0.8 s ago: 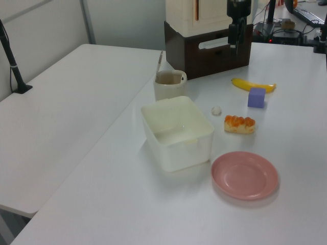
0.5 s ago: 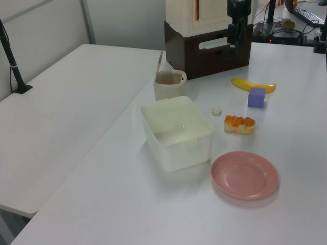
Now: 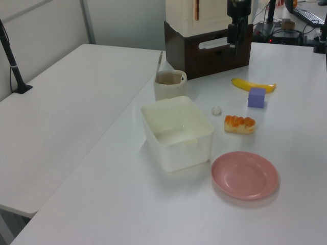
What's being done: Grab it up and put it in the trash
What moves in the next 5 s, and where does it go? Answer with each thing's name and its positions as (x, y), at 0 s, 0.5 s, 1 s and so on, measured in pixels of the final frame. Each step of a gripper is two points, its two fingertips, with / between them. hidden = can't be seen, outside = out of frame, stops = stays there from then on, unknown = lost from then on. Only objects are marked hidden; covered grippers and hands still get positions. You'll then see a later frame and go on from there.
white crumpled paper ball: (216, 110) (216, 110) (216, 110) (216, 110) (216, 110) (216, 110) (216, 110) (216, 110) (216, 111) (215, 108) (198, 85)
gripper: (241, 43)/(233, 53) (241, 43)/(233, 53) (241, 44)/(233, 54) (241, 44)/(233, 54) (241, 44)/(233, 54) (240, 44)/(232, 54) (230, 57)/(223, 67) (224, 81)/(219, 91) (219, 101)/(216, 112) (215, 110)/(214, 114) (197, 87)/(196, 90)

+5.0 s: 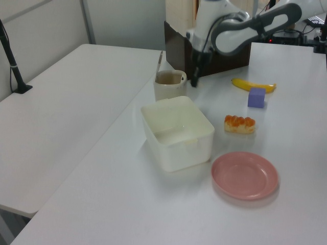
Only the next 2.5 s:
white crumpled paper ball: (197, 85) (180, 64) hidden hidden hidden hidden
gripper: (197, 86)/(195, 89) (175, 60)/(173, 62) (178, 58)/(169, 65) (186, 61)/(175, 69) (227, 54)/(216, 64) (235, 51)/(228, 62)

